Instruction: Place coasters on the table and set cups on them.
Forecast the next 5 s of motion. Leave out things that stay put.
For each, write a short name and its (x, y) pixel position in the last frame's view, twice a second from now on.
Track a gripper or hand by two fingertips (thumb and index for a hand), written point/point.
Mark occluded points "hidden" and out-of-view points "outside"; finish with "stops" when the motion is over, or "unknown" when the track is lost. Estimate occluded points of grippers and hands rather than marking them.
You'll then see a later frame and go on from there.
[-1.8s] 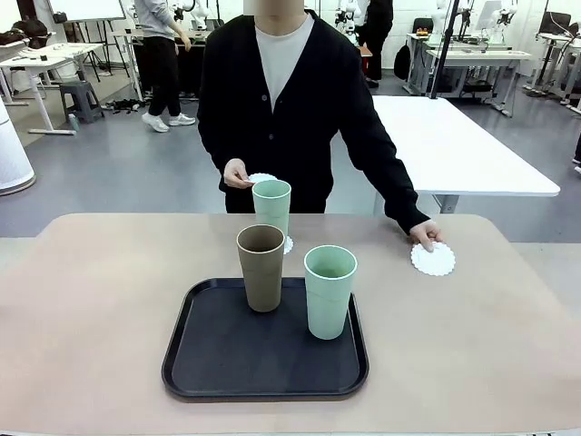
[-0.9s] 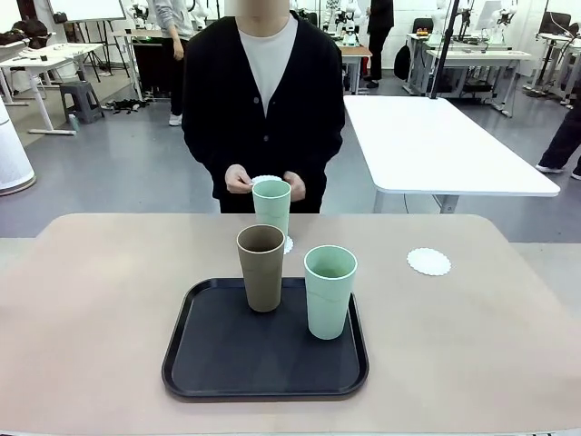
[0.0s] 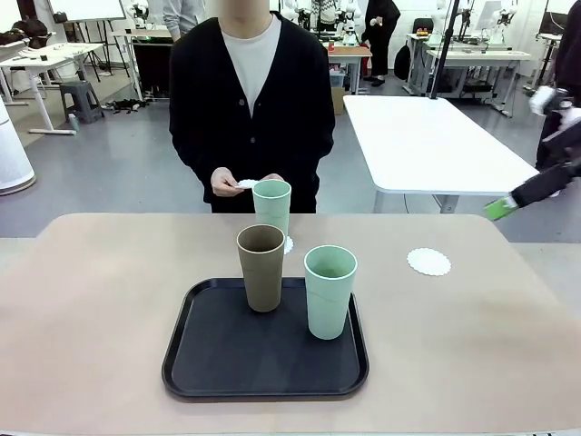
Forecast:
white scalloped paper coaster: (251, 184) (254, 186) (264, 183) (268, 182) stops
hand on the left: (237, 185)/(243, 190) (241, 186)/(246, 191) (251, 184)/(252, 189) (256, 181)/(256, 186) stops
hand on the right: (260, 181)/(266, 187) (267, 181)/(271, 188) (275, 179)/(281, 186) (278, 178)/(282, 184) stops
robot's right gripper: (503, 213)/(493, 212) (439, 219)/(431, 244) (433, 220)/(427, 245) (437, 209)/(437, 234) (420, 200)/(431, 228) (408, 223)/(421, 254) (400, 252)/(416, 284) (399, 252)/(416, 284) (390, 261)/(405, 292) (358, 267)/(370, 300) (349, 269)/(361, 303)

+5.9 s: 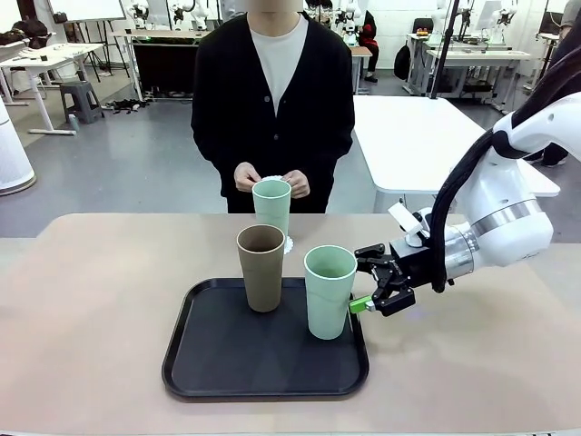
mint green cup: (329, 291) (328, 291) (327, 291) (326, 291) (327, 290) (354, 249) (379, 211) (393, 205) (415, 200) (466, 176) (470, 170)
robot's right gripper: (338, 276)/(351, 307) (330, 277)/(344, 308) (321, 280)/(336, 311) (314, 292)/(320, 306) (315, 290)/(322, 305) (343, 244)/(353, 268) (373, 195)/(381, 216) (373, 199)/(381, 221) (409, 194)/(419, 210) (461, 170)/(467, 182) (463, 166)/(467, 176)

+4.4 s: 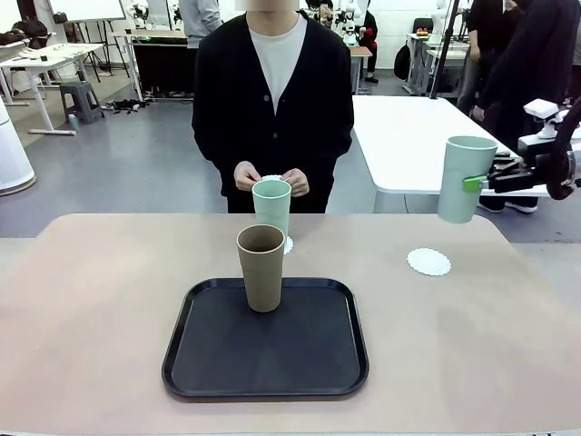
mint green cup: (465, 178) (470, 170) (471, 170) (462, 187) (453, 203) (446, 216) (442, 222) (439, 226) (439, 228) stops
robot's right gripper: (455, 175)/(462, 187) (464, 165)/(468, 176) (465, 166)/(469, 176) (460, 171)/(465, 182) (443, 197)/(449, 209) (439, 210)/(445, 224) (432, 217)/(439, 233) (432, 219)/(438, 234) (432, 222)/(438, 237) stops

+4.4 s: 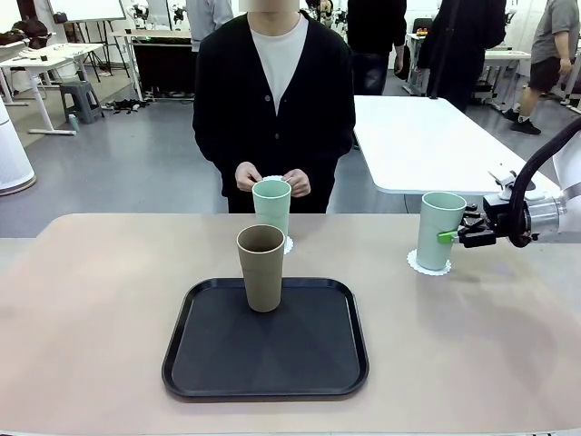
robot's right gripper: (432, 224)/(438, 239) (432, 223)/(440, 240) (437, 229)/(445, 247) (447, 239)/(455, 257) (490, 229)/(496, 246) (559, 200)/(551, 216) (562, 198)/(546, 210) (570, 197)/(554, 210) (569, 197)/(553, 210) (575, 202)/(566, 199) outside

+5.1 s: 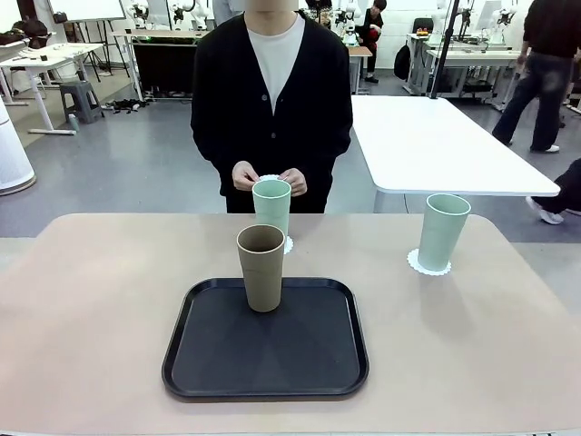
white scalloped paper coaster: (269, 180) (269, 180) (269, 180) (251, 188) (165, 225) (106, 258) (99, 270) stops
hand on the left: (258, 179)/(258, 184) (258, 179)/(258, 184) (259, 179)/(258, 185) (242, 186)/(240, 191) (157, 217)/(149, 219) (98, 247)/(87, 245) (178, 217)/(171, 220) (264, 180)/(261, 187) (263, 181)/(260, 189) (260, 184)/(258, 192) outside
hand on the right: (279, 177)/(282, 183) (279, 177)/(282, 183) (280, 177)/(282, 183) (279, 178)/(282, 182) (274, 176)/(280, 182) (270, 176)/(278, 182) (271, 178)/(277, 185) (269, 180)/(274, 188) (267, 181)/(273, 189) outside outside
robot's left gripper: outside outside outside outside outside outside outside outside (52, 163)/(54, 180) (131, 203)/(128, 185) (179, 244)/(178, 218)

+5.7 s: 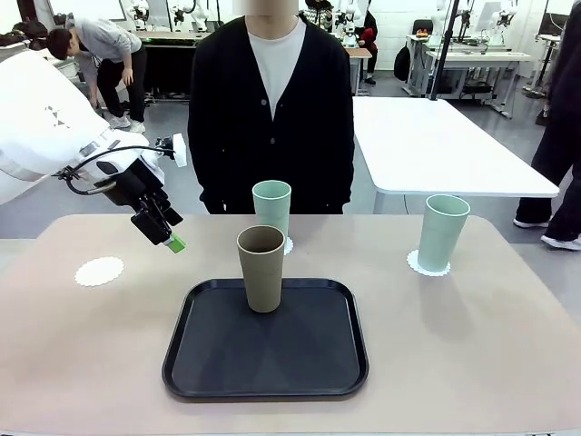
robot's left gripper: (180, 249)/(180, 224) (201, 250)/(207, 221) (198, 267)/(208, 232) (208, 271)/(216, 242) (209, 271)/(217, 242) (216, 272)/(225, 243) (226, 281)/(238, 252) (231, 286)/(245, 258) (240, 286)/(253, 259) (254, 287)/(267, 260) (264, 292)/(278, 265)

